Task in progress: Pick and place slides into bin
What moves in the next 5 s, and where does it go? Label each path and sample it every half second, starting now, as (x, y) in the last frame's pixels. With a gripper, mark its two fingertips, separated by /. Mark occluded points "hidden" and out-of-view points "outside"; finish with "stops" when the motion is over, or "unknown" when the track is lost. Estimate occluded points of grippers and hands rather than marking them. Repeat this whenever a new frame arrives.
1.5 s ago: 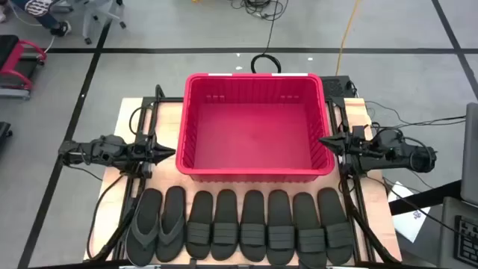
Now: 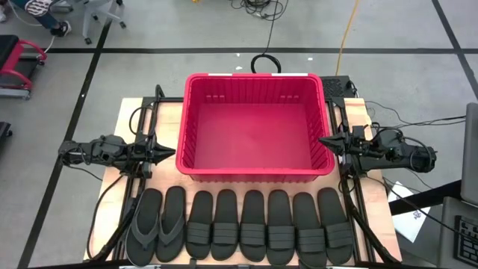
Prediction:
robot's right gripper: (319, 139)/(319, 139) (319, 139)/(319, 139) (319, 139)/(319, 139) (319, 139)/(319, 139) (319, 139)/(319, 139) (319, 139)/(319, 139) (319, 139)/(319, 139) (319, 139)/(319, 139) (320, 138)/(320, 138) (320, 143)/(319, 138) (335, 185)/(332, 182)

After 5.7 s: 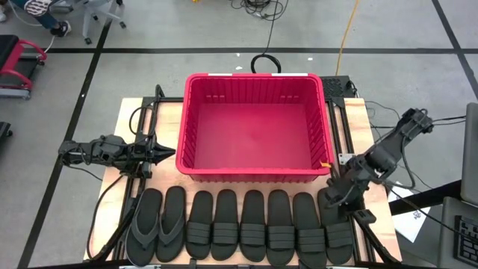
black slide sandal: (335, 226) (335, 226) (335, 226) (336, 226) (336, 226) (336, 226) (339, 226) (344, 235) (335, 233) (319, 169) (309, 113)
robot's right gripper: (340, 221)/(340, 221) (348, 229)/(348, 229) (346, 232)/(343, 225) (340, 237)/(334, 227) (340, 240)/(338, 236) (344, 243)/(344, 243) (348, 243)/(348, 243) (352, 250)/(351, 250) (342, 252)/(342, 252) (313, 182)/(313, 182) (313, 123)/(313, 123)

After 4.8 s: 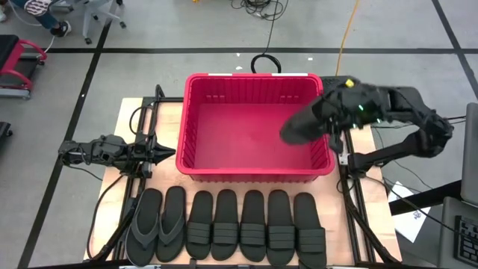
black slide sandal: (314, 118) (302, 106) (291, 114) (300, 128) (296, 124) (296, 127) (297, 129) (298, 132) stops
robot's right gripper: (309, 128)/(309, 128) (300, 119)/(300, 119) (291, 130)/(291, 130) (302, 143)/(302, 143) (294, 136)/(294, 136) (295, 140)/(295, 140) (297, 139)/(297, 139) (297, 142)/(297, 141) (298, 142)/(298, 142) (301, 143)/(301, 143) (300, 140)/(300, 137)

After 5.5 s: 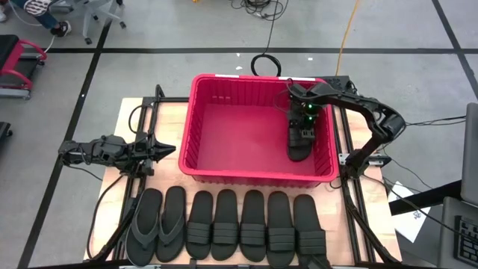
black slide sandal: (300, 132) (300, 132) (300, 132) (302, 133) (304, 137) (303, 142) (302, 147) stops
robot's right gripper: (299, 136)/(299, 128) (298, 135)/(298, 127) (298, 135)/(297, 133) (304, 140)/(304, 139) (302, 145)/(302, 145) (300, 147)/(300, 147) (301, 152)/(301, 152) (300, 148)/(300, 146) (300, 145)/(300, 139) (297, 135)/(298, 128) (299, 111)/(299, 111)

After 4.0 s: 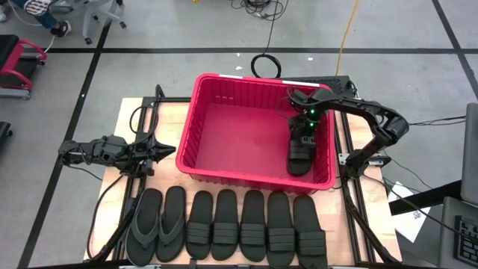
robot's left gripper: (176, 149)/(176, 150) (176, 149)/(176, 150) (176, 149)/(176, 150) (176, 149)/(176, 150) (176, 149)/(175, 150) (176, 149)/(175, 150) (175, 148)/(175, 149) (174, 149)/(173, 150) (174, 150)/(173, 151) (173, 146)/(173, 147) (169, 137)/(168, 138)
robot's right gripper: (300, 145)/(300, 139) (297, 135)/(298, 128) (299, 111)/(299, 111) (309, 99)/(309, 99) (306, 95)/(306, 95) (304, 85)/(304, 85) (318, 87)/(318, 86) (323, 137)/(322, 136) (287, 180)/(286, 180) (302, 191)/(302, 191) (317, 204)/(317, 204)

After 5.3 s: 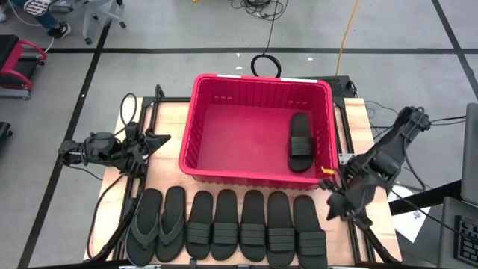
black slide sandal: (310, 234) (310, 234) (310, 234) (310, 234) (310, 235) (312, 241) (309, 210) (305, 178) (300, 142) (283, 119) (272, 122)
robot's left gripper: (170, 137)/(170, 138) (173, 144)/(172, 145) (173, 147)/(173, 148) (173, 151)/(173, 152) (173, 151)/(173, 152) (173, 150)/(173, 151) (174, 151)/(173, 152) (175, 147)/(174, 148) (174, 142)/(174, 143) (173, 137)/(173, 137) (174, 141)/(174, 142)
robot's right gripper: (328, 222)/(328, 222) (313, 233)/(313, 233) (311, 241)/(307, 233) (316, 245)/(311, 234) (315, 247)/(312, 240) (316, 253)/(316, 253) (311, 262)/(311, 262) (311, 210)/(311, 210) (306, 156)/(305, 156) (282, 121)/(282, 121) (277, 135)/(277, 135)

